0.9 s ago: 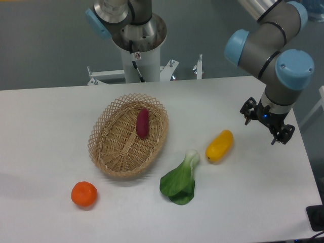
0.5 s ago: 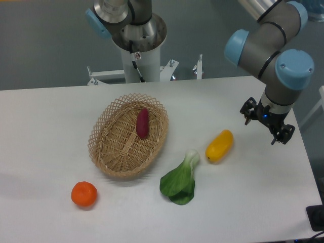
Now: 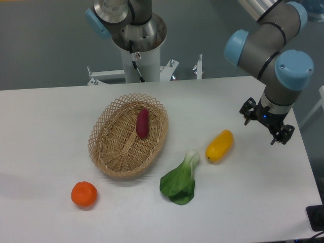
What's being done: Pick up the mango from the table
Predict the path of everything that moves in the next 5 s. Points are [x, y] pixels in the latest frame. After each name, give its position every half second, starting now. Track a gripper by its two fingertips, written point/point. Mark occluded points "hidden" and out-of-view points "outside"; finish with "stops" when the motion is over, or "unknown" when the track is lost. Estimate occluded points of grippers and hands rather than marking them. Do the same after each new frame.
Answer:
yellow mango: [220, 146] [220, 146] [220, 146] [220, 146] [220, 146] [220, 146] [220, 146] [220, 146] [220, 145] [226, 142] [236, 139]
gripper: [272, 141]/[248, 124] [270, 142]/[246, 124] [256, 139]/[233, 122] [243, 146]/[221, 130] [234, 150]/[212, 134] [227, 152]/[206, 137] [226, 156]/[205, 141] [225, 157]/[204, 142] [222, 155]/[208, 146] [229, 153]/[215, 143] [239, 149]/[224, 139]

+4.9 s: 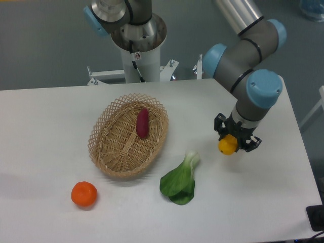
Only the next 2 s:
yellow mango: [234, 139] [243, 140] [251, 140] [256, 140] [257, 140]
gripper: [235, 149]/[221, 138] [251, 153]/[235, 142] [258, 150]/[242, 140] [260, 151]/[243, 141] [261, 150]/[244, 139]

